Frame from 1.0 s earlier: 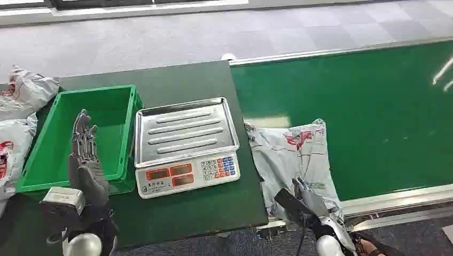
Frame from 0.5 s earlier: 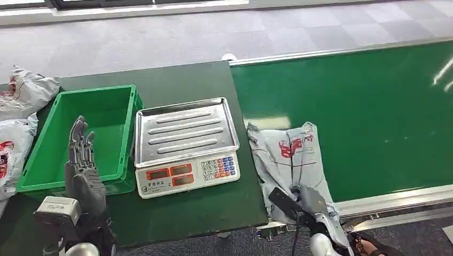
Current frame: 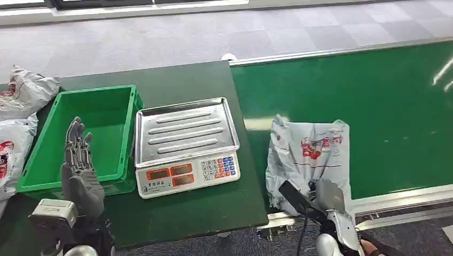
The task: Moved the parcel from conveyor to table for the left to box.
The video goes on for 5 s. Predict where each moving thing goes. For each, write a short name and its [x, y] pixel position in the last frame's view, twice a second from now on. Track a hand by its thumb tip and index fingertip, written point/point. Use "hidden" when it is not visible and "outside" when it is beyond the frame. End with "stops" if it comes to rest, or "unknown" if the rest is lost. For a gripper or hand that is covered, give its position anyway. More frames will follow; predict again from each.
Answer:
grey plastic parcel with red print: [309, 169] [375, 110] [304, 75] [212, 94] [212, 107] [211, 119] [213, 120] [214, 129] stops
left robot hand: [74, 178]/[74, 123] [76, 178]/[76, 122] [91, 170]/[93, 115] [105, 154]/[110, 103] [107, 155]/[111, 103] [108, 155]/[112, 104] [113, 159]/[115, 107] [118, 166]/[119, 111] [121, 165]/[125, 112] [148, 151]/[159, 109] [175, 138]/[192, 106]
right robot hand: [310, 196]/[312, 183] [336, 141]/[348, 124] [279, 116]/[282, 94] [219, 114]/[217, 91] [217, 118]/[208, 93] [215, 123]/[199, 96] [209, 107]/[214, 75] [212, 113]/[222, 67] [237, 118]/[250, 70] [263, 139]/[288, 97] [290, 160]/[326, 124]

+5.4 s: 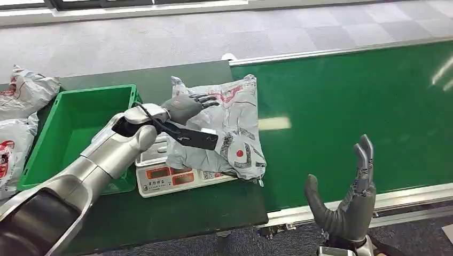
grey plastic parcel with red print: [215, 129] [214, 133] [213, 138] [190, 120] [130, 64] [92, 78] [60, 111] [45, 131] [56, 140] [62, 147] [62, 148]
left robot hand: [197, 127]/[219, 103] [201, 138]/[219, 120] [206, 148]/[218, 137] [186, 132]/[197, 120] [136, 87]/[140, 67] [96, 102]/[94, 81] [60, 134]/[53, 113] [42, 152]/[31, 128] [48, 152]/[32, 115] [44, 165]/[24, 122] [25, 198]/[4, 159]
right robot hand: [311, 177]/[357, 146] [306, 172]/[352, 140] [301, 167]/[346, 133] [315, 172]/[365, 140] [329, 182]/[383, 153] [333, 186]/[388, 158] [334, 189]/[390, 161] [335, 191]/[390, 163] [335, 191]/[390, 164] [339, 191]/[396, 164] [346, 190]/[410, 165]

